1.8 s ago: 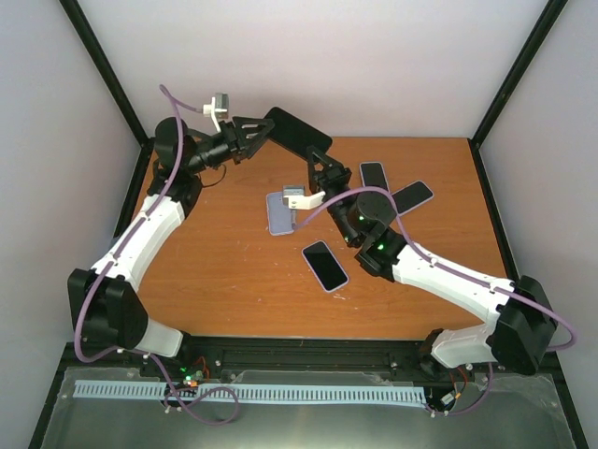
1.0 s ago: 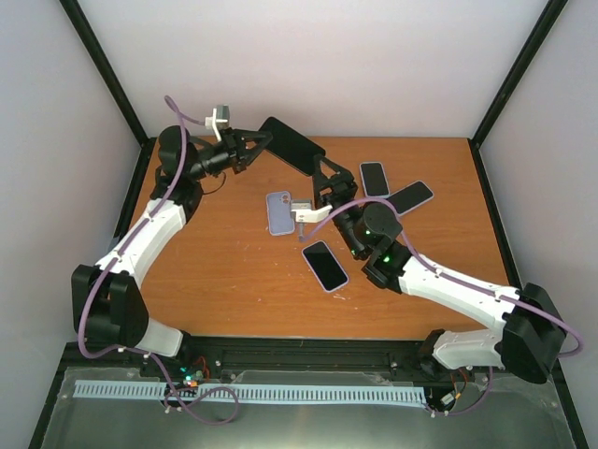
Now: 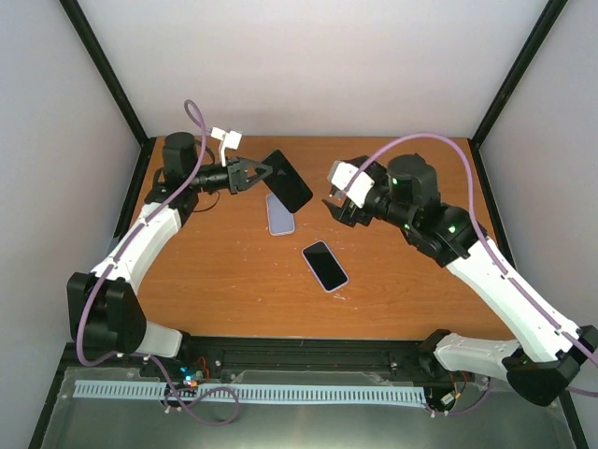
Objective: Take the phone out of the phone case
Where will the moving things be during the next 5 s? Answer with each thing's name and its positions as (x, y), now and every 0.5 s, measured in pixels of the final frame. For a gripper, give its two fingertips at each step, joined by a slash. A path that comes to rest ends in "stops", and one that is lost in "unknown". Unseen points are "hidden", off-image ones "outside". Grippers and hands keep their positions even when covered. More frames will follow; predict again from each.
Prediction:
black phone without case: (286, 181) (288, 193) (296, 205) (298, 210) (299, 215) (310, 200) (310, 205) (312, 203) (309, 206) (304, 211) (303, 213)
robot's left gripper: (270, 168)/(271, 169) (274, 182)/(275, 184) (284, 192)/(284, 195) (285, 196)/(285, 198) (285, 180)/(285, 196) (257, 151)/(270, 172) stops
robot's right gripper: (326, 199)/(344, 163) (311, 212)/(321, 191) (307, 214)/(312, 202) (306, 216)/(308, 211) (306, 219)/(307, 218) (318, 206)/(319, 205) (316, 210)/(318, 209) (317, 206)/(318, 207) (313, 209)/(314, 210) (309, 213)/(310, 214) (306, 216)/(307, 217)

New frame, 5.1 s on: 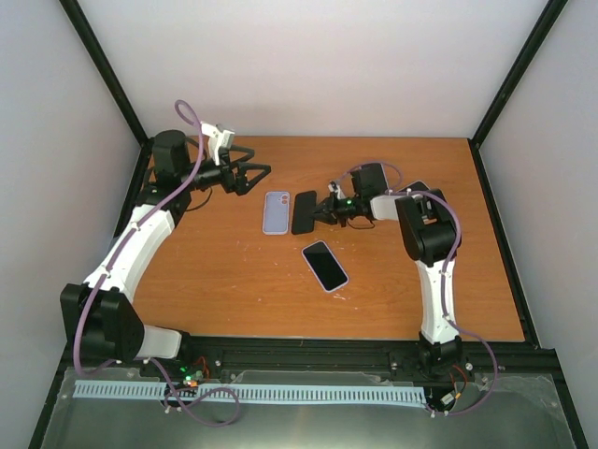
phone in lilac case: (325, 266) (325, 266) (325, 266) (325, 266) (325, 266) (325, 266) (325, 266) (325, 266) (325, 266) (326, 266) (330, 242)
robot's left gripper: (253, 153)/(269, 168) (254, 153)/(269, 169) (254, 153)/(270, 168) (254, 155)/(270, 170) (248, 158)/(265, 174) (241, 162)/(260, 179) (238, 165)/(257, 181) (238, 166)/(257, 182) (238, 167)/(257, 183) (237, 168)/(257, 183) (238, 178)/(257, 189)
robot's right gripper: (308, 215)/(309, 216) (312, 213)/(313, 214) (312, 213)/(317, 218) (312, 200)/(332, 211) (327, 199)/(351, 199) (331, 242)/(357, 226) (317, 268)/(343, 248) (314, 275)/(340, 258) (312, 274)/(338, 258) (314, 271)/(335, 258) (318, 247)/(341, 233)

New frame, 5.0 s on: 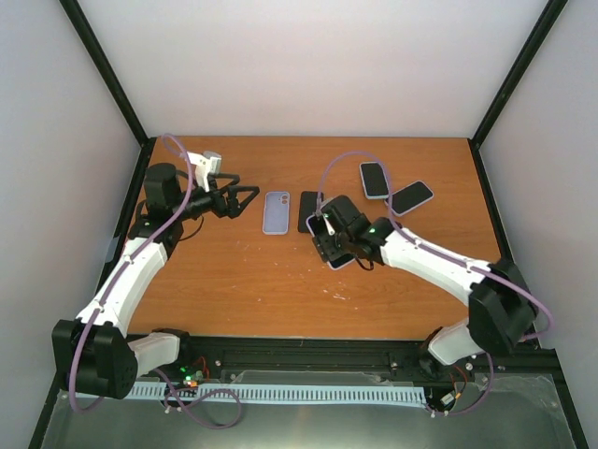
phone in lilac case: (331, 240) (322, 212) (309, 209) (306, 211) (304, 210) (303, 210) (303, 218) (303, 229) (307, 237) stops
robot's left gripper: (239, 178)/(257, 189) (247, 183)/(258, 189) (259, 191)/(266, 194) (274, 196)/(281, 199) (281, 195)/(284, 197) (283, 195)/(284, 196) (283, 202)/(284, 203) (283, 213)/(283, 214) (287, 218)/(286, 220) (289, 220)/(289, 223) (290, 221)/(290, 223)
robot's right gripper: (318, 244)/(341, 231) (310, 218)/(334, 203) (300, 219)/(323, 199) (296, 221)/(318, 200) (294, 218)/(316, 197) (292, 220)/(317, 195) (311, 218)/(338, 191) (313, 244)/(326, 217) (310, 246)/(315, 232) (309, 246)/(311, 241) (306, 247)/(308, 241)

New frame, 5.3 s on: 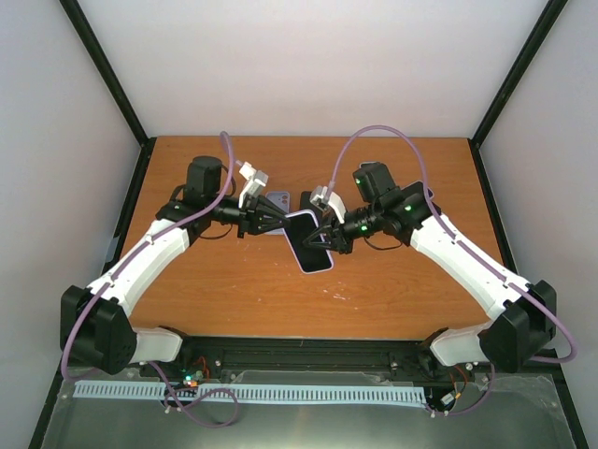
phone in lilac case: (307, 241) (309, 237) (314, 207) (318, 181) (318, 181) (318, 181) (318, 188) (319, 185) (321, 181) stops
robot's left gripper: (291, 220)/(290, 223) (291, 208)/(289, 223) (285, 207)/(285, 221) (291, 204)/(290, 217) (300, 193)/(298, 200) (305, 198)/(304, 200) (304, 205)/(304, 206) (302, 205)/(302, 210) (299, 208)/(299, 212) stops
robot's right gripper: (305, 243)/(306, 240) (308, 239)/(309, 237) (316, 198)/(317, 197) (315, 179)/(316, 177) (315, 180)/(316, 179) (315, 179)/(316, 178) (324, 174)/(326, 171) (327, 171)/(328, 170) (330, 164)/(330, 163) stops

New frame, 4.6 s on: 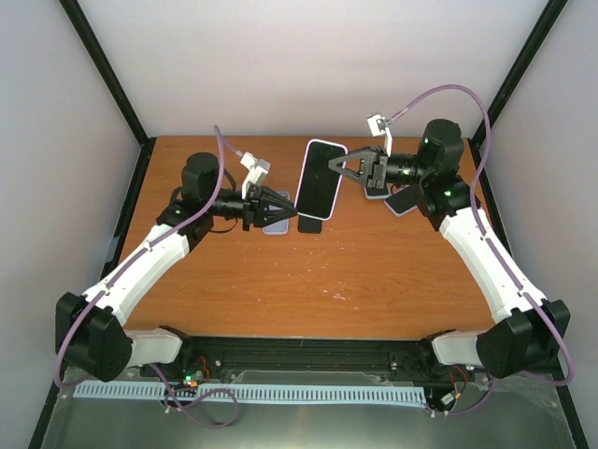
robot's left gripper: (296, 208)/(295, 210) (295, 208)/(294, 210) (293, 207)/(293, 210) (292, 208)/(292, 210) (289, 206)/(288, 210) (293, 208)/(290, 217) (298, 211)/(294, 221) (299, 211)/(294, 223) (299, 208)/(296, 219) (296, 206)/(295, 213) (295, 199)/(297, 206)

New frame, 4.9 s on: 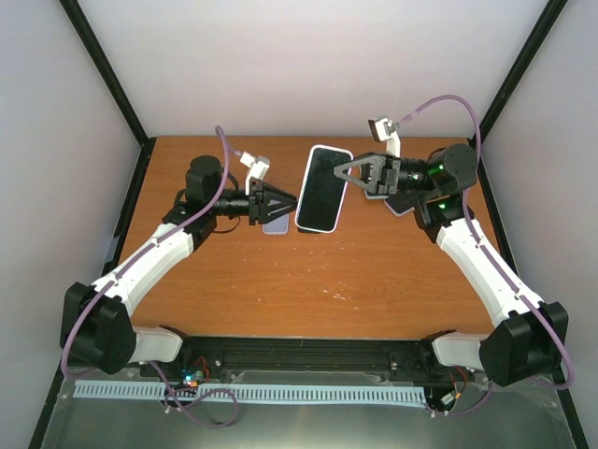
phone in lilac case: (324, 189) (322, 188) (321, 187) (322, 187) (323, 185) (323, 183) (321, 185) (313, 194) (306, 204) (302, 203) (294, 191)
robot's left gripper: (295, 199)/(297, 205) (291, 204)/(289, 218) (293, 201)/(293, 212) (294, 202)/(294, 214) (295, 203)/(295, 215) (294, 199)/(295, 207) (295, 199)/(296, 207) (300, 200)/(298, 209) (302, 204)/(298, 214) (302, 206)/(299, 212) (296, 205)/(296, 206)
robot's right gripper: (334, 170)/(333, 170) (332, 169)/(331, 169) (331, 170)/(331, 169) (331, 170)/(331, 169) (331, 169)/(331, 169) (333, 167)/(333, 166) (331, 169)/(331, 168) (320, 181)/(320, 180) (311, 193)/(311, 191) (305, 192)/(305, 190) (306, 189)/(306, 186)

